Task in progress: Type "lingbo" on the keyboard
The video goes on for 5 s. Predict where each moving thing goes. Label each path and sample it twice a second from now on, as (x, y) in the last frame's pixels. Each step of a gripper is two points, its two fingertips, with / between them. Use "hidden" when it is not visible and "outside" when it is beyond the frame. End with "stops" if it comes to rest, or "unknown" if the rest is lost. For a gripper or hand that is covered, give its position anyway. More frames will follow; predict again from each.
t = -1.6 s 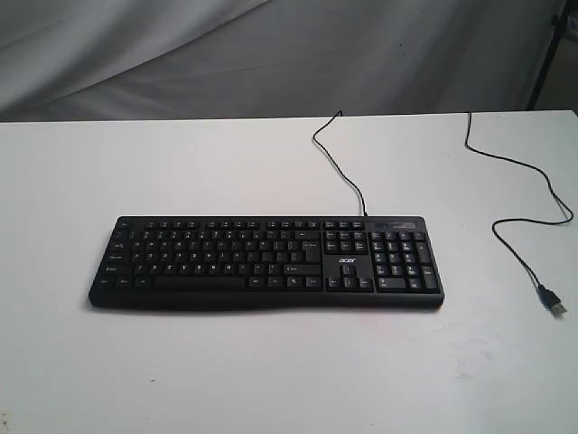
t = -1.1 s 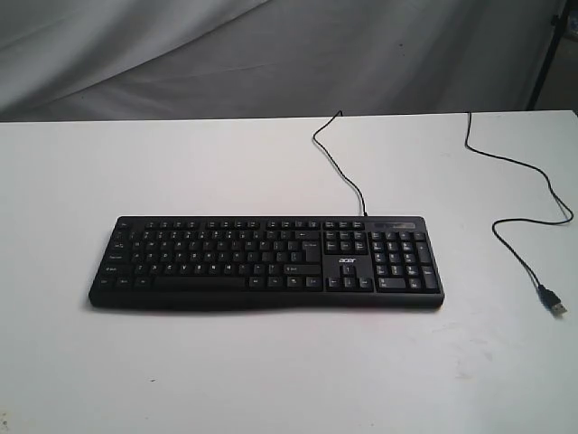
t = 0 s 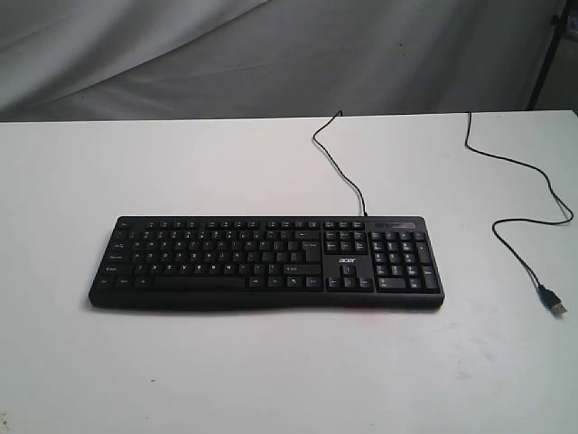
robot's right gripper: outside (337, 238)/(337, 238) (258, 237)/(258, 237) (227, 238)/(227, 238) (238, 233)/(238, 233) (246, 243)/(246, 243) (245, 246)/(245, 246) (250, 243)/(250, 243) (250, 248)/(250, 248) (250, 253)/(250, 253) (246, 237)/(246, 237)

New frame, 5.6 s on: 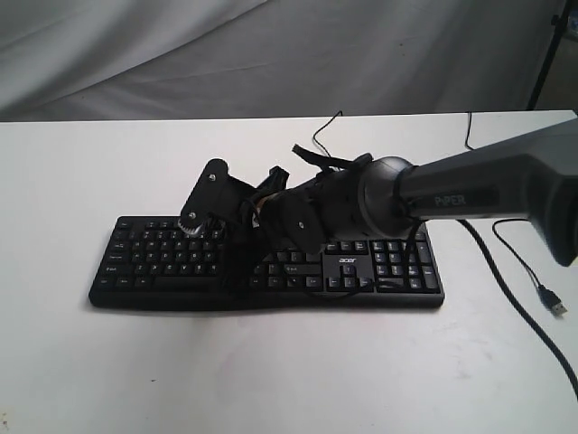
robot's right gripper: (227, 236)/(227, 236) (229, 236)/(229, 236) (230, 241)/(230, 241) (205, 254)/(205, 254) (206, 255)/(206, 255) (207, 259)/(207, 259) (210, 267)/(210, 267) (189, 232)/(189, 232) (186, 245)/(186, 245) stops

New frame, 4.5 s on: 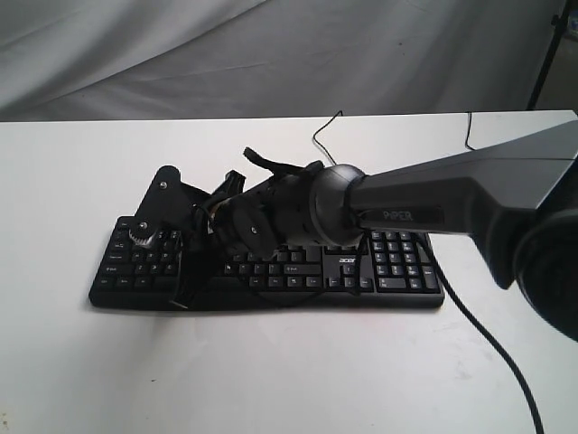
robot's right gripper: (185, 245)/(185, 245) (185, 243)/(185, 243) (194, 254)/(194, 254) (190, 256)/(190, 256) (192, 261)/(192, 261) (193, 266)/(193, 266) (210, 227)/(210, 227) (236, 215)/(236, 215) (243, 229)/(243, 229) (249, 230)/(249, 230) (242, 234)/(242, 234)

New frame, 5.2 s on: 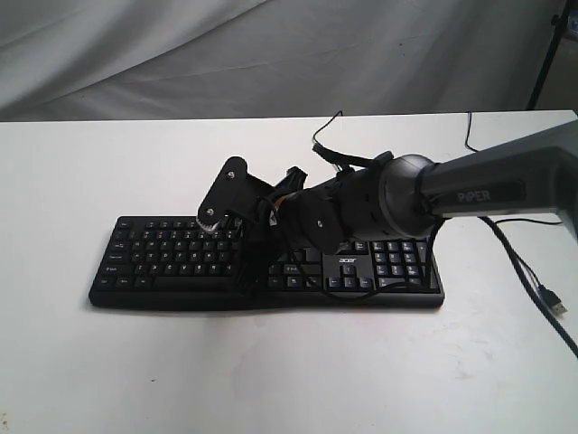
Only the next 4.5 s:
robot's right gripper: (242, 234)/(242, 234) (243, 234)/(243, 234) (272, 202)/(272, 202) (485, 234)/(485, 234) (530, 251)/(530, 251) outside outside outside stops

